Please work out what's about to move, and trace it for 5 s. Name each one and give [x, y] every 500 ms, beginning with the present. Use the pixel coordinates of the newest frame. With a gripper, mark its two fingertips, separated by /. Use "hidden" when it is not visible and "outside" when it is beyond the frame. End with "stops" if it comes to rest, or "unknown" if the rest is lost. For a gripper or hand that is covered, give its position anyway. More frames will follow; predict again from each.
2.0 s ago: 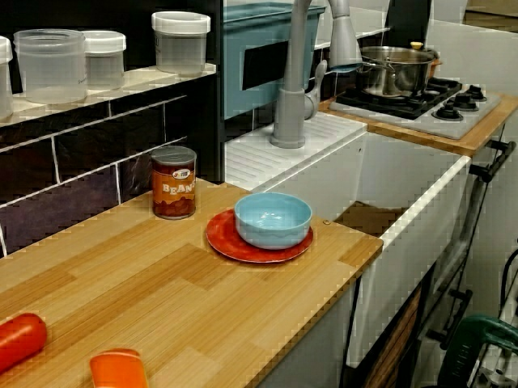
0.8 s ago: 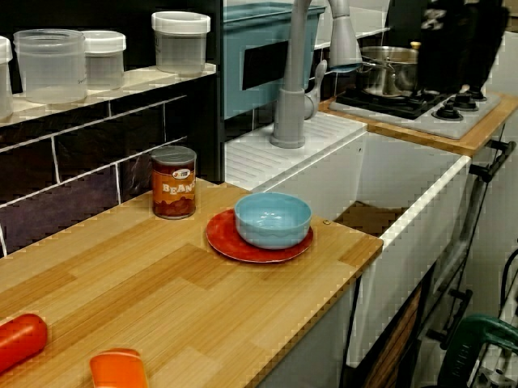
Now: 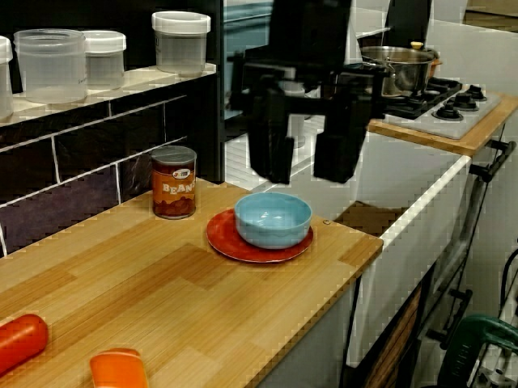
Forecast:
black robot gripper: [279, 179]/[328, 179] [229, 237]/[286, 225] [179, 295]/[244, 271] [133, 344]/[205, 310] [105, 357]/[181, 323] [76, 370]/[156, 336] [66, 381]/[146, 348] [83, 386]/[157, 358] [96, 386]/[168, 361] [94, 386]/[165, 357] [93, 386]/[162, 357]

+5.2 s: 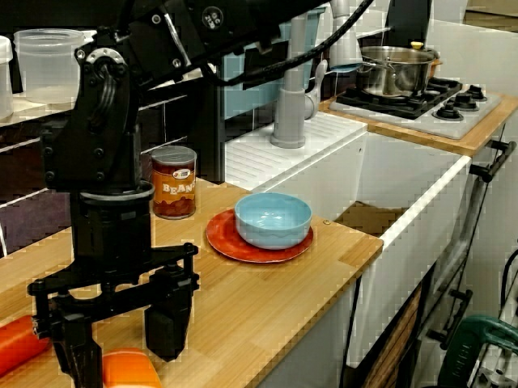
salmon sushi toy: [129, 375] [138, 374] [147, 372] [155, 340] [163, 286] [205, 230] [248, 174] [285, 128] [294, 128] [289, 139] [283, 151]
black robot gripper: [92, 386]/[161, 356] [103, 383]/[164, 354] [115, 377]/[167, 352] [124, 339]/[174, 318] [132, 278]/[182, 261] [178, 219]/[225, 209] [224, 160]/[268, 156] [265, 111]/[306, 113] [275, 113]/[314, 114] [270, 125]/[306, 125] [265, 138]/[299, 137]

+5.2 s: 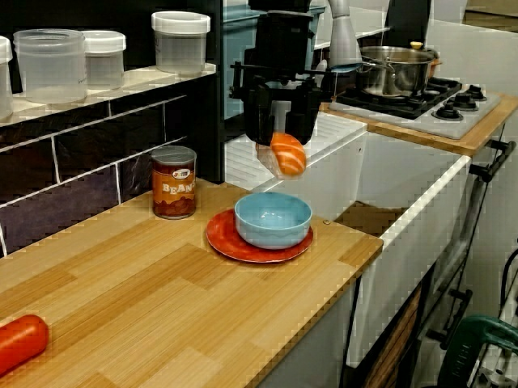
salmon sushi toy: [281, 155] [276, 161] [273, 169] [273, 183] [272, 206] [272, 216] stops
black robot gripper: [263, 143]/[296, 141] [258, 150]/[292, 149] [254, 159]/[289, 157] [252, 167]/[287, 165] [246, 167]/[290, 163] [264, 164]/[307, 156] [299, 159]/[334, 145] [324, 164]/[352, 147] [344, 175]/[365, 158] [342, 188]/[363, 170] [339, 195]/[357, 179]

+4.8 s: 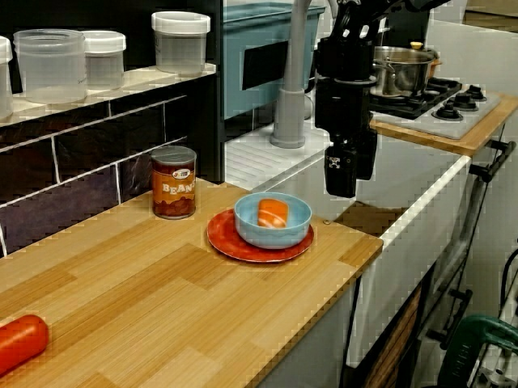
salmon sushi toy: [273, 216] [273, 216] [273, 216] [273, 216] [273, 216] [266, 220] [259, 224] [253, 229] [249, 232] stops
light blue bowl: [273, 221] [273, 221] [273, 221] [273, 221] [273, 221] [266, 225] [259, 229] [253, 233] [249, 237] stops
red plate: [260, 234] [260, 234] [260, 234] [260, 234] [260, 234] [256, 237] [252, 240] [248, 244] [244, 247] stops
black robot gripper: [342, 195]/[361, 178] [336, 196]/[352, 180] [330, 198]/[343, 182] [325, 200]/[334, 184] [319, 201]/[325, 186] [307, 203]/[314, 188] [295, 205]/[303, 191] [283, 208]/[292, 193] [278, 209]/[286, 194] stops

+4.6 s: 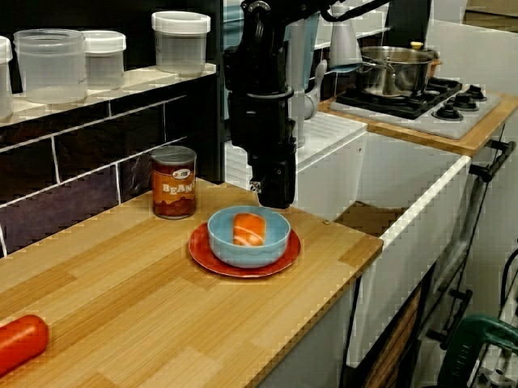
salmon sushi toy: [249, 232] [249, 232] [249, 232] [246, 236] [240, 242] [234, 249] [227, 257] [219, 267] [210, 277] [203, 284] [197, 291]
light blue bowl: [249, 237] [249, 237] [249, 237] [246, 240] [240, 246] [233, 253] [226, 261] [219, 271] [212, 280] [205, 288] [197, 294]
red plate: [244, 247] [244, 247] [244, 247] [243, 248] [240, 251] [235, 258] [230, 264] [221, 273] [212, 282] [203, 289] [196, 295]
black robot gripper: [275, 207]/[283, 192] [278, 209]/[286, 194] [281, 210]/[289, 196] [278, 216]/[286, 202] [270, 226]/[279, 210] [263, 232]/[272, 217] [255, 239]/[265, 225] [241, 247]/[252, 232] [227, 255]/[240, 240] [216, 262]/[229, 246] [206, 268]/[221, 250]

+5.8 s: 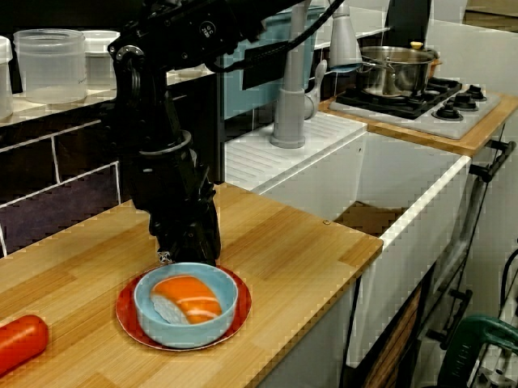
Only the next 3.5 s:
black robot gripper: [192, 276]/[206, 256] [217, 252]/[236, 222] [229, 214]/[247, 186] [233, 187]/[247, 164] [225, 185]/[237, 163] [203, 208]/[218, 183] [182, 231]/[199, 204] [167, 238]/[190, 212]

